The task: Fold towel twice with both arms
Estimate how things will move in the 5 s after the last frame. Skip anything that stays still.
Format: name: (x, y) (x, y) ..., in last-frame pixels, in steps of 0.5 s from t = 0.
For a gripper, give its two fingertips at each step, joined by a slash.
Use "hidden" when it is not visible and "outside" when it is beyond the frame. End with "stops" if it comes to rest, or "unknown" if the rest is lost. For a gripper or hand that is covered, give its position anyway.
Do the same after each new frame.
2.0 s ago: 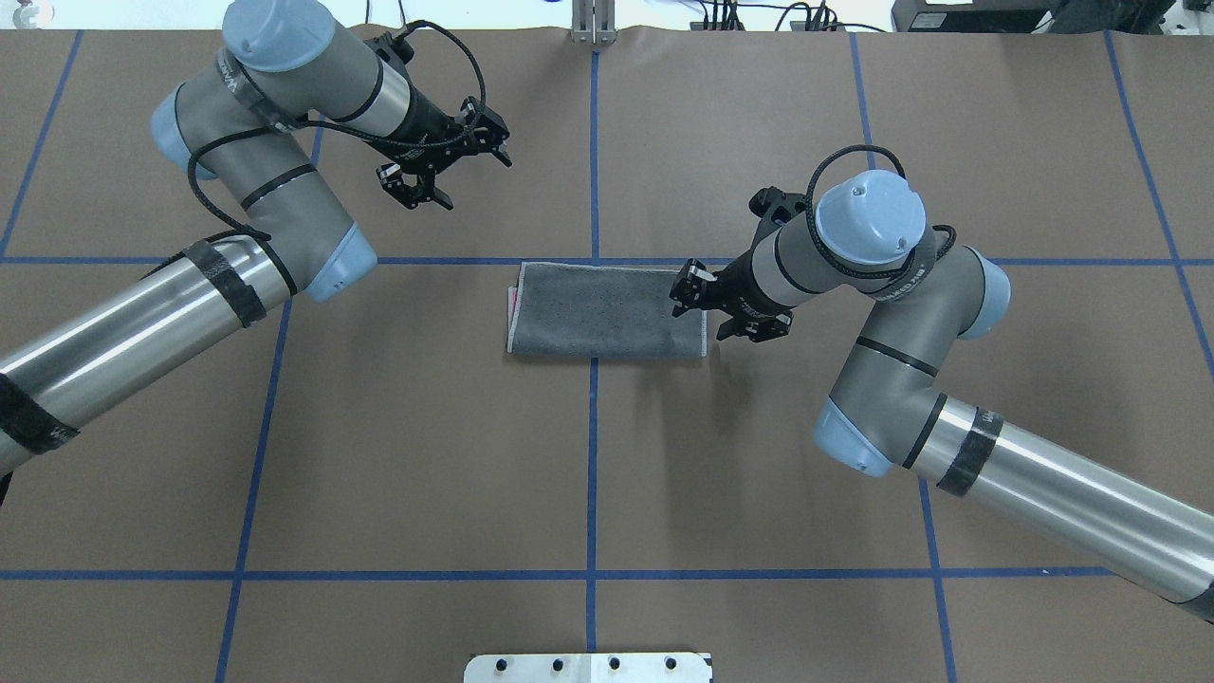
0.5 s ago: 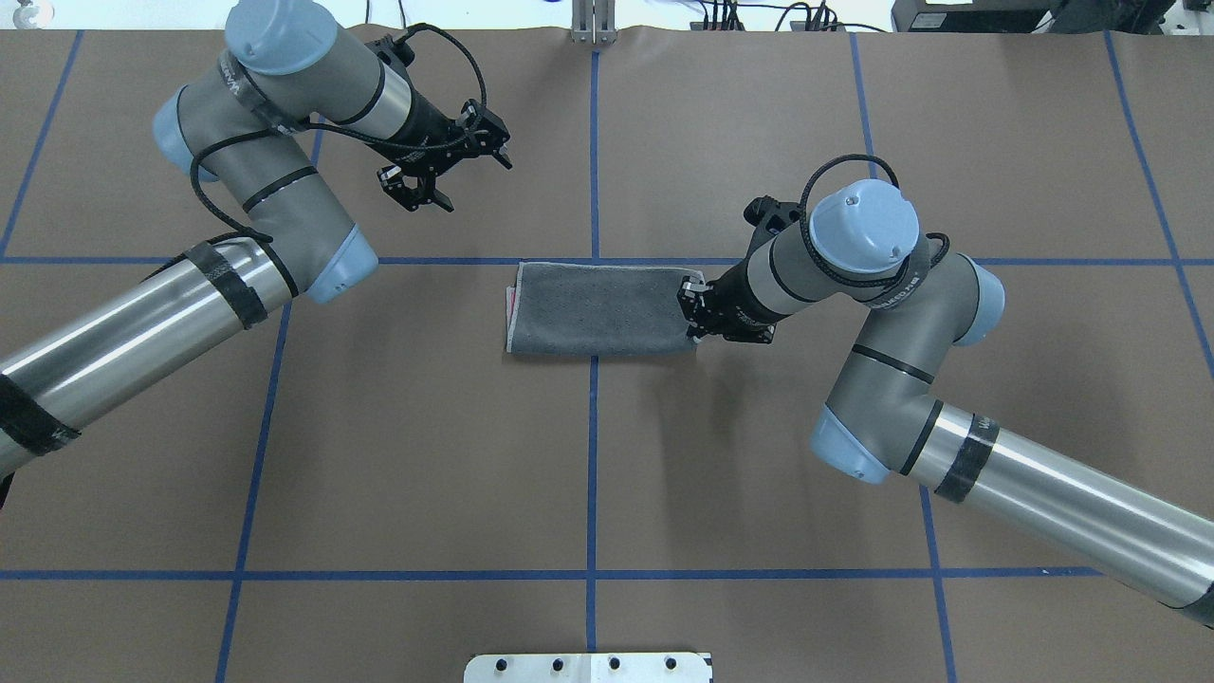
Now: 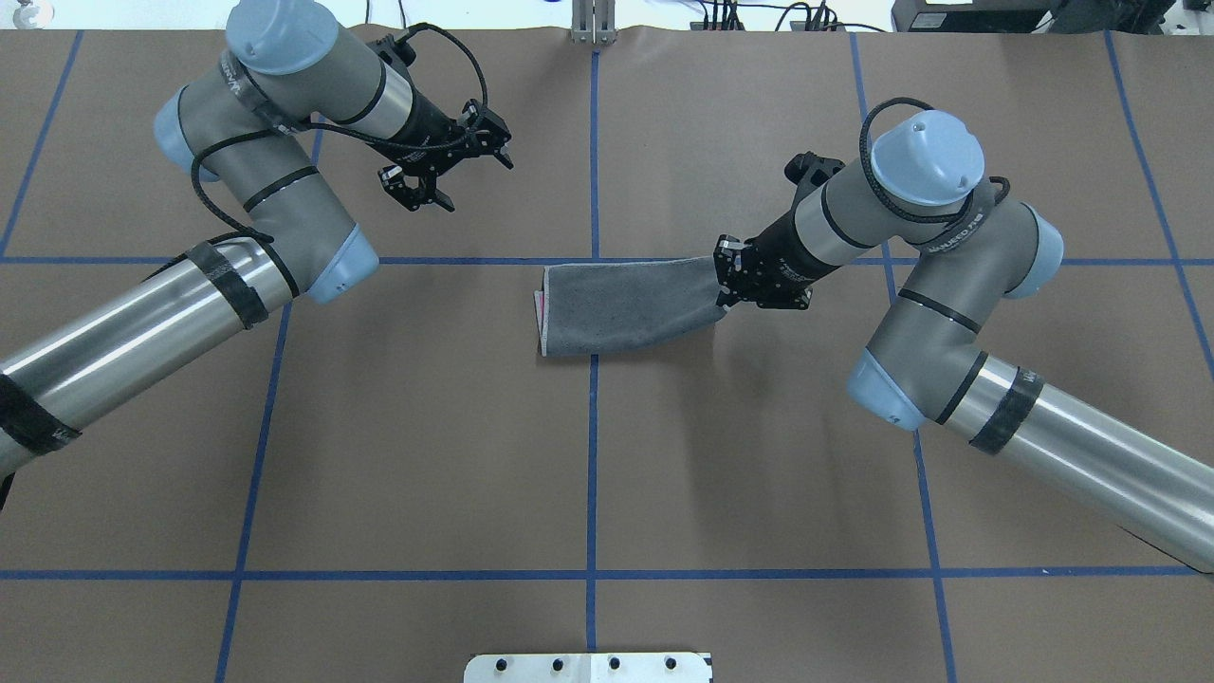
grey and pink towel: (630, 305) (647, 310) (649, 334) (630, 392) (624, 413) (617, 433) (615, 442) stops
robot's left gripper: (454, 206)/(508, 167) (454, 206)/(508, 167) (453, 205)/(507, 167) (450, 202)/(504, 164) (447, 205)/(500, 166) (446, 204)/(500, 166) (448, 204)/(502, 166) (461, 204)/(515, 161) (475, 309)/(532, 261) (508, 446)/(570, 406) (537, 532)/(600, 497)
robot's right gripper: (721, 304)/(721, 304) (750, 307)/(751, 307) (726, 359)/(727, 360) (653, 450)/(654, 450) (602, 496)/(602, 496) (555, 477)/(582, 488) (551, 395)/(618, 431) (637, 301)/(700, 344) (746, 257)/(806, 293) (813, 259)/(872, 285) (819, 258)/(877, 284)

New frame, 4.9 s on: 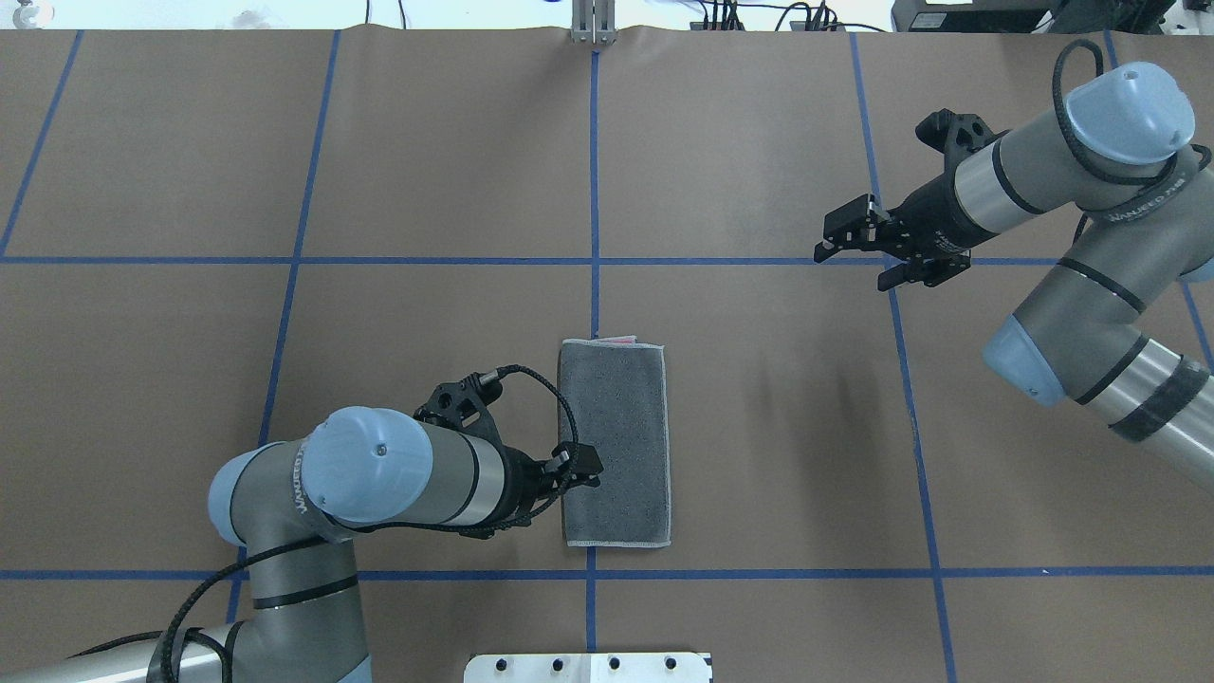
grey and pink towel: (615, 442) (615, 442) (615, 442) (615, 442) (613, 430) (610, 402) (616, 373) (619, 366) (621, 360) (621, 353) (621, 344)
robot's left gripper: (534, 522)/(598, 487) (545, 549)/(603, 520) (562, 544)/(594, 528) (581, 536)/(586, 534) (591, 521)/(592, 520) (584, 432)/(584, 432) (606, 370)/(607, 369) (624, 341)/(625, 340) (630, 326)/(630, 325) (630, 310)/(631, 309) (622, 302)/(623, 301)

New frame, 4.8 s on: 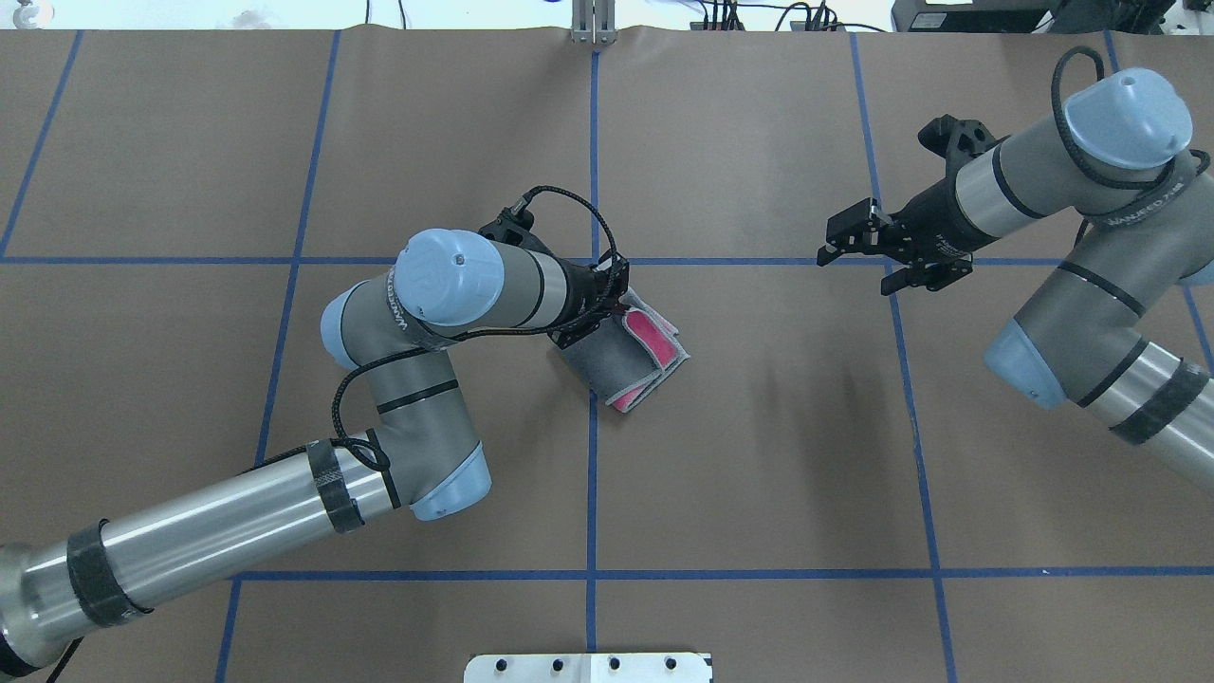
grey and pink towel: (620, 349) (621, 337) (622, 325) (624, 311) (627, 303) (632, 290) stops
robot's left gripper: (624, 305)/(625, 305) (621, 294)/(622, 293) (629, 281)/(630, 280) (632, 261)/(633, 261) (642, 248)/(643, 247) (647, 245)/(654, 228) (641, 250)/(668, 187) (620, 214)/(648, 149) (523, 197)/(558, 138) (447, 188)/(487, 133) (434, 190)/(474, 134)
robot's right gripper: (822, 261)/(880, 288) (822, 262)/(881, 289) (824, 263)/(882, 289) (823, 263)/(882, 289) (825, 265)/(883, 291) (824, 265)/(883, 291) (820, 263)/(879, 289) (809, 258)/(867, 285) (741, 266)/(801, 295) (680, 282)/(735, 304) (657, 286)/(696, 300)

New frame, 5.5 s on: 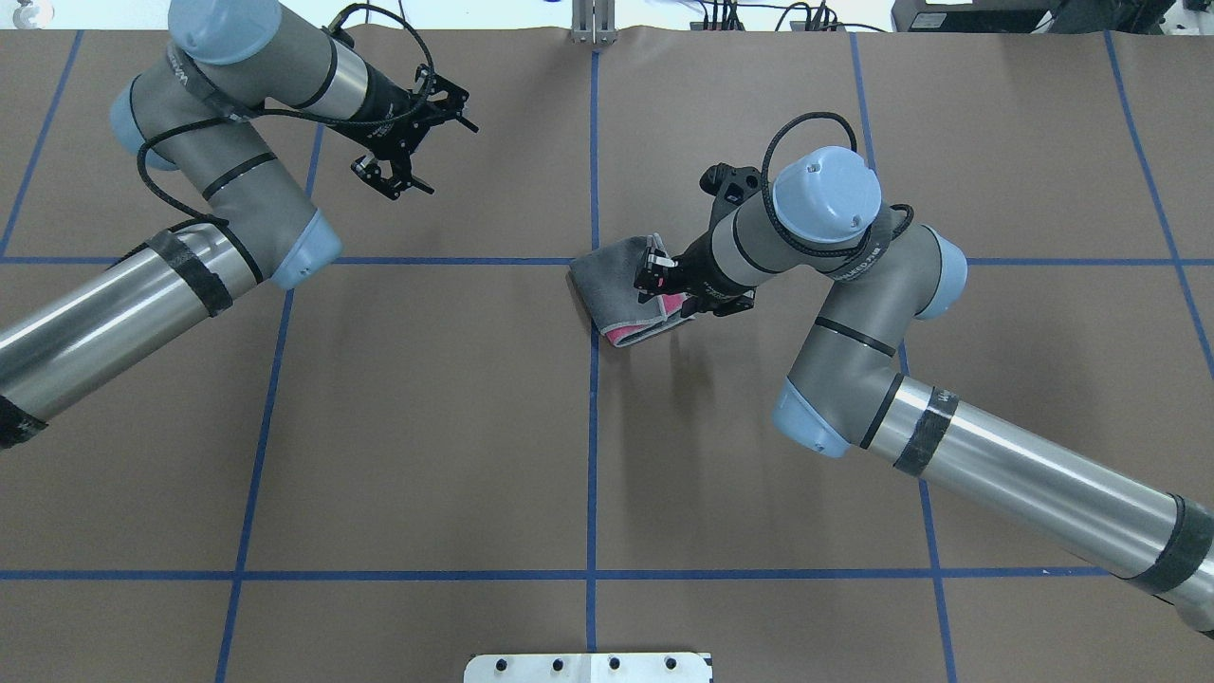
grey and pink towel: (632, 290) (631, 290) (630, 290) (630, 290) (631, 289) (650, 287) (669, 286) stops
robot's left gripper: (432, 188)/(473, 133) (432, 187)/(473, 132) (433, 188)/(473, 133) (433, 190)/(473, 134) (433, 191)/(474, 136) (436, 191)/(476, 136) (437, 191)/(478, 136) (437, 191)/(478, 136) (402, 147)/(447, 92) (188, 96)/(244, 69) outside/(9, 62)
robot's right gripper: (644, 297)/(683, 311) (642, 311)/(680, 323) (641, 312)/(675, 323) (654, 317)/(664, 320) (663, 308)/(664, 308) (689, 296)/(690, 296) (716, 303)/(716, 304) (716, 273)/(737, 281) (777, 185)/(831, 213) (945, 148)/(1002, 164) (1110, 137)/(1181, 134)

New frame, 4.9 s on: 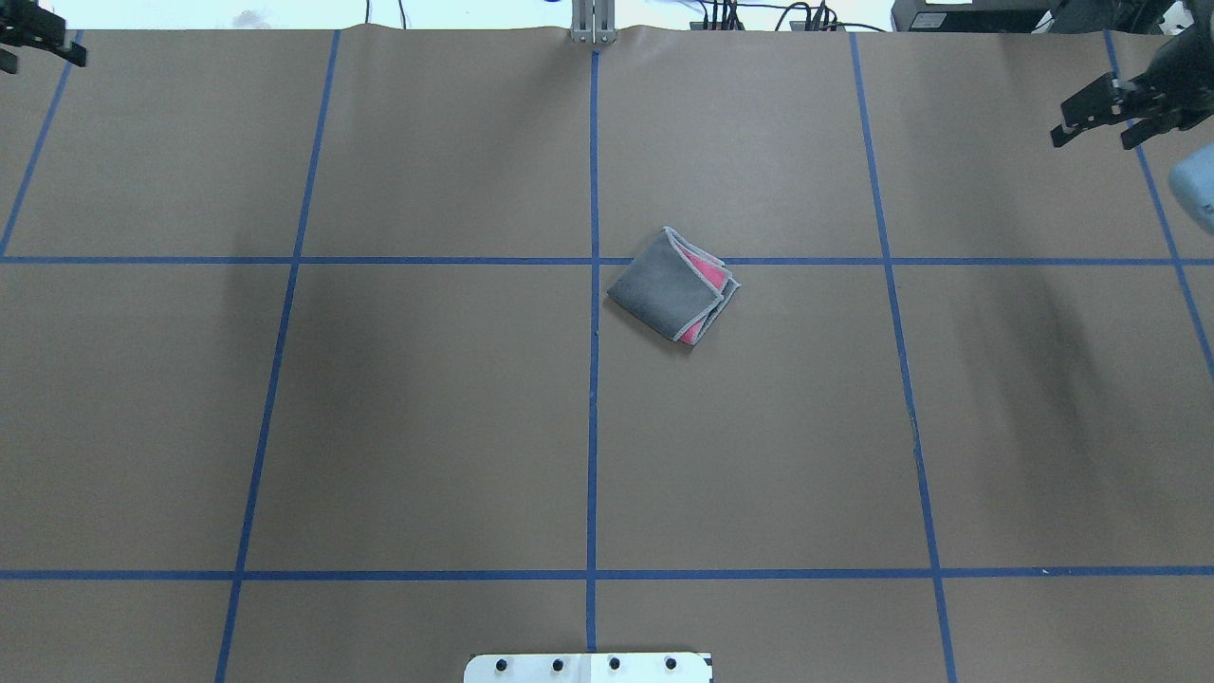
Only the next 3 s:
robot's left gripper: outside/(44, 63) outside outside outside outside outside outside
robot's right gripper: (1082, 140)/(1149, 139) outside outside outside outside outside outside

